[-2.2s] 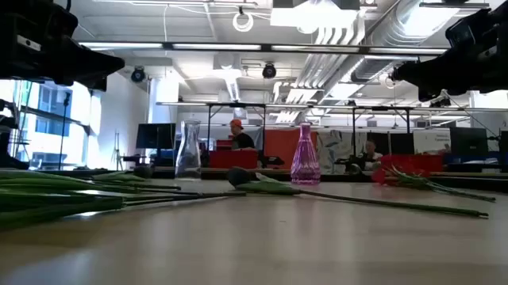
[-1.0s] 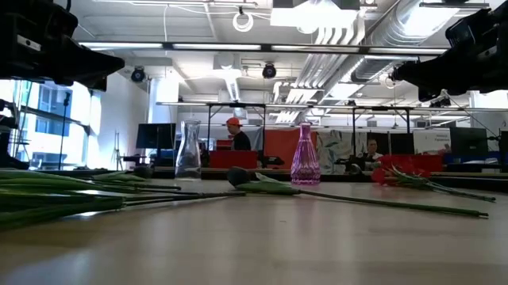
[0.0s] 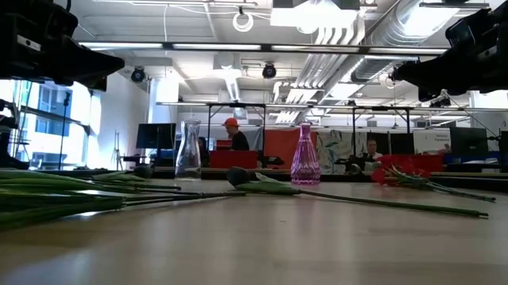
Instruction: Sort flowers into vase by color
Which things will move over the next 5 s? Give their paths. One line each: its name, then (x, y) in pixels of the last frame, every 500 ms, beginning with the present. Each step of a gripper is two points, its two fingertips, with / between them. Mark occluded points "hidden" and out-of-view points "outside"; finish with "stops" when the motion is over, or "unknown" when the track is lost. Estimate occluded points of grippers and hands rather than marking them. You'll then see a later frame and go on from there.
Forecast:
small red flower sprig: (421, 179) (421, 179) (421, 179) (421, 179) (421, 179) (421, 179) (421, 179) (420, 179) (420, 179) (419, 179) (392, 141)
robot's right gripper: (396, 73)/(396, 73) (396, 73)/(396, 73) (396, 73)/(396, 73) (396, 73)/(396, 73) outside outside (394, 100)/(402, 103) (423, 162)/(444, 163) (415, 180)/(435, 180) (415, 196)/(432, 194) (387, 168)/(388, 168)

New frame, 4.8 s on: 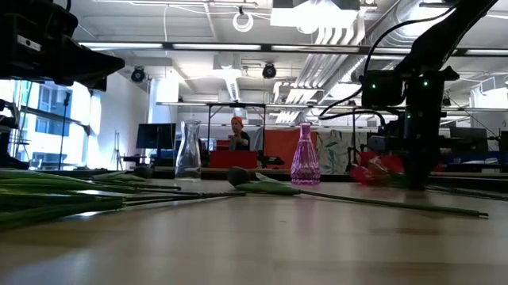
small red flower sprig: (413, 177) (350, 69) (313, 36) (304, 48) (304, 66) (303, 84) (302, 94) stops
robot's left gripper: (123, 66)/(123, 66) (123, 66)/(123, 66) (123, 66)/(123, 66) (123, 66)/(123, 66) (123, 66)/(123, 66) (123, 66)/(123, 66) (123, 66)/(123, 66) (123, 66)/(123, 66) (126, 60)/(126, 60) outside (147, 1)/outside
robot's right gripper: (411, 190)/(413, 190) (337, 64)/(337, 65) (304, 42)/(304, 42) (304, 57)/(304, 57) (303, 61)/(304, 61) (302, 61)/(309, 65) (314, 66)/(324, 72) (346, 19)/(352, 34) outside/(344, 19) (357, 18)/(357, 19) (352, 30)/(352, 31)

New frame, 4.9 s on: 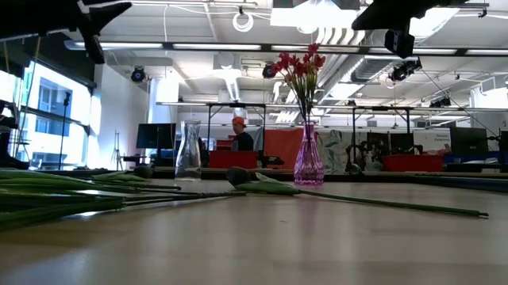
long red flower sprig: (52, 180) (52, 180) (52, 180) (52, 180) (49, 179) (44, 159) (101, 89) (211, 18) (249, 2) (252, 2) (254, 2)
robot's left gripper: (135, 3)/outside (148, 59)/(138, 41) (100, 120)/(62, 113) (91, 168)/(101, 162) (79, 193)/(90, 195) (87, 190)/(88, 190) (208, 29)/(208, 29) outside outside outside outside
robot's right gripper: (353, 27)/(353, 27) (353, 35)/(353, 35) (363, 52)/(363, 52) (375, 64)/(375, 64) (374, 64)/(374, 64) (374, 64)/(374, 64) (349, 31)/(349, 31) outside outside (266, 5)/outside outside

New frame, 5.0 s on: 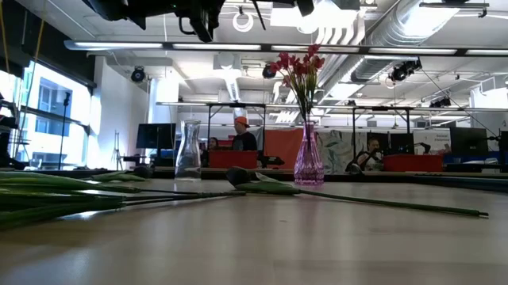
long red flower sprig: (254, 2) (254, 3) (253, 3) (253, 3) (253, 3) (281, 4) (330, 9) (350, 17) (330, 25) (317, 36) (313, 45)
robot's left gripper: outside outside outside outside outside (215, 12)/outside (210, 37)/(217, 22) (241, 25)/(247, 6) (245, 6)/outside stops
robot's right gripper: outside outside outside outside outside outside (354, 31)/(354, 31) (345, 48)/(345, 48) (320, 58)/(320, 58) (309, 77)/(309, 77) (312, 81)/(312, 81)

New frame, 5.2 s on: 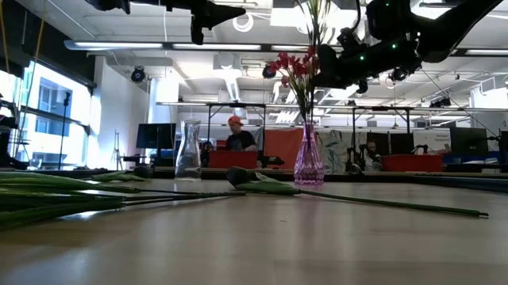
long red flower sprig: (314, 48) (313, 63) (319, 68) (325, 70) (329, 70) (331, 67) (325, 81) (321, 86) (322, 87) (326, 85) (330, 84)
robot's left gripper: (245, 10)/outside (246, 12)/outside (248, 15)/outside (248, 17)/outside (248, 20)/(253, 2) (248, 22)/(252, 4) (247, 23)/(252, 5) stops
robot's right gripper: (312, 84)/(312, 84) (311, 85)/(312, 86) (310, 85)/(318, 92) (315, 94)/(326, 104) (321, 73)/(328, 79) (324, 71)/(324, 72) (319, 84)/(319, 84) (314, 94)/(314, 94) (312, 92)/(314, 93) (317, 80)/(328, 92) (342, 75)/(351, 88)

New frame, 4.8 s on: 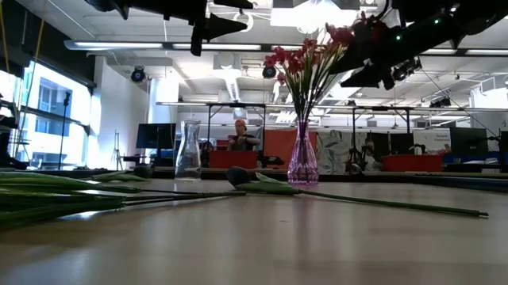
robot's left gripper: (247, 26)/(252, 8) (248, 24)/(253, 5) (248, 13)/outside (155, 37)/(168, 2) (128, 78)/(155, 48) (118, 130)/(138, 120) (112, 181)/(131, 175) (106, 198)/(123, 196) (130, 156)/(147, 149) (130, 192)/(144, 190) (116, 211)/(131, 210)
robot's right gripper: (330, 74)/(340, 86) (361, 73)/(369, 87) (384, 55)/(386, 85) (418, 48)/(415, 86) (426, 57)/(417, 91) (426, 59)/(417, 92) (420, 63)/(413, 94) (418, 65)/(411, 95) (415, 64)/(409, 94) (409, 64)/(404, 93) (409, 64)/(403, 93)

